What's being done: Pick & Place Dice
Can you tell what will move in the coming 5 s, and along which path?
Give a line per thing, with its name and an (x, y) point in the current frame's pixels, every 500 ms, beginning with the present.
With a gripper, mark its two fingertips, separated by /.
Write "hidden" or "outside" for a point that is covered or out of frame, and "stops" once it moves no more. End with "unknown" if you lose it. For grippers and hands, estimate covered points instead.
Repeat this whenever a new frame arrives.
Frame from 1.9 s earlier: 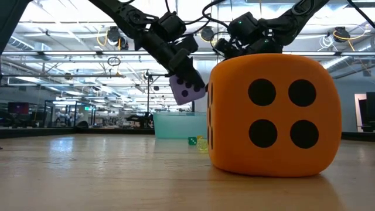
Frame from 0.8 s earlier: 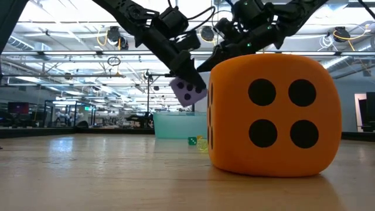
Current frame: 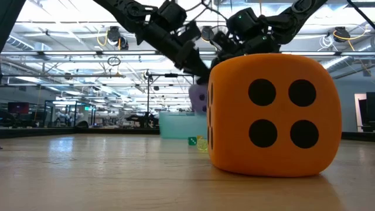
translucent teal bin: (204, 125) (223, 126) stops
robot's left gripper: (209, 75)/(213, 74) (204, 74)/(210, 72) (162, 16)/(166, 5) outside outside outside (98, 25)/(98, 25) (99, 39)/(99, 38) (101, 38)/(101, 37) (122, 26)/(122, 25) (155, 10)/(155, 10)
robot's right gripper: (202, 88)/(202, 88) (200, 86)/(200, 86) (221, 24)/(221, 24) outside (295, 2)/(295, 2) (285, 38)/(285, 38) (285, 44)/(285, 44) (284, 55)/(284, 55) (284, 50)/(284, 50) (284, 51)/(284, 51) (284, 54)/(284, 54)

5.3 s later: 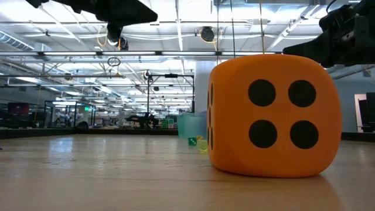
large orange foam die: (274, 115) (274, 115) (274, 115) (274, 115) (275, 115) (276, 116) (277, 116) (243, 119) (237, 116) stops
robot's left gripper: (158, 17)/(158, 16) (173, 21)/(173, 16) (221, 46)/(236, 11) (245, 52)/outside (234, 67)/(257, 30) (249, 83)/(283, 42) (227, 107)/(253, 87) (203, 117)/(218, 117) (223, 90)/(231, 77) (231, 80)/(240, 65) (229, 57)/(238, 42)

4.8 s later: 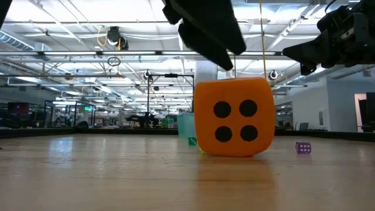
large orange foam die: (234, 117) (234, 117) (236, 116) (238, 115) (239, 113) (240, 111) (229, 92) (215, 70) (206, 63) (204, 79) (203, 95)
small red die: hidden hidden hidden (257, 149) (261, 147) (265, 146) stops
robot's left gripper: (231, 66)/(240, 49) (228, 61)/(232, 55) (229, 79)/(232, 81) (222, 95)/(230, 96) (217, 105)/(228, 99) (231, 85)/(237, 86) (226, 60)/(234, 56) (205, 29)/(217, 23) (194, 59)/(206, 56) (196, 89)/(204, 94) (200, 85)/(209, 92)

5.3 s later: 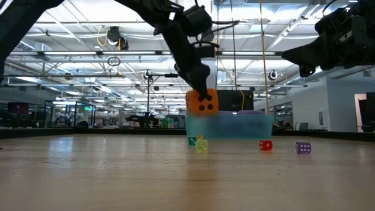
large orange foam die: (202, 105) (206, 107) (209, 109) stops
robot's left gripper: (198, 91)/(207, 99) (200, 98)/(210, 104) (200, 93)/(211, 98) (188, 49)/(198, 54) outside outside (116, 10)/(116, 10) (115, 41)/(115, 41) (112, 36)/(112, 36) (111, 50)/(111, 49) (112, 64)/(111, 64)
robot's right gripper: (283, 58)/(283, 58) (282, 58)/(282, 58) (282, 58)/(282, 58) (282, 59)/(282, 59) (282, 57)/(282, 57) (282, 57)/(282, 57) (285, 55)/(285, 55) (285, 50)/(285, 50) (285, 51)/(285, 51) (281, 51)/(281, 51) (275, 66)/(275, 66)

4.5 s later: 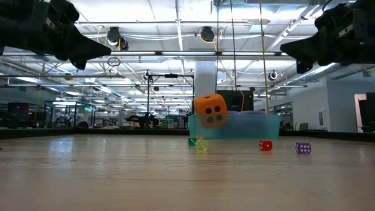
large red foam die: hidden hidden hidden hidden hidden hidden hidden hidden hidden (335, 120) (302, 121)
small purple die: (303, 148) (303, 148) (303, 148) (303, 148) (303, 148) (303, 148) (303, 148) (301, 148) (290, 147) (278, 147) (263, 146)
small red die: (265, 145) (265, 145) (265, 145) (265, 145) (265, 145) (265, 145) (265, 145) (265, 145) (265, 145) (265, 145) (258, 145)
robot's left gripper: (111, 50)/(111, 49) (112, 64)/(111, 64) (119, 66)/(119, 65) (119, 66)/(119, 65) (119, 66)/(119, 66) (119, 68)/(119, 68) (118, 76)/(119, 76) (116, 85)/(116, 84) stops
robot's right gripper: (281, 51)/(281, 51) (275, 66)/(275, 66) (270, 63)/(270, 63) (269, 59)/(269, 59) (309, 62)/(309, 62) (365, 17)/(365, 17) outside outside outside outside (298, 88)/(298, 88)

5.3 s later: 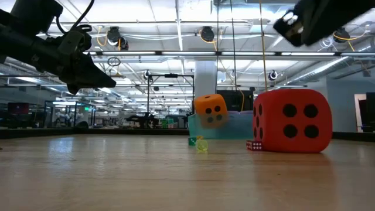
large red foam die: (292, 121) (292, 121) (292, 121) (292, 120) (289, 118) (287, 115) (269, 62) (238, 31) (240, 71) (241, 93) (243, 76)
robot's left gripper: (117, 84)/(117, 83) (116, 84)/(117, 83) (115, 87)/(116, 86) (114, 89)/(114, 88) (114, 90)/(114, 89) (113, 91)/(113, 90) (114, 90)/(114, 89) (115, 88)/(115, 87) stops
robot's right gripper: (302, 38)/(302, 38) outside/(261, 10) (310, 50)/(282, 60) (300, 77)/(277, 89) (307, 100)/(281, 108) (298, 112)/(276, 115) (276, 54)/(260, 70) (238, 27)/(239, 40) (239, 74)/(246, 76) (236, 91)/(243, 88) (242, 81)/(254, 81)

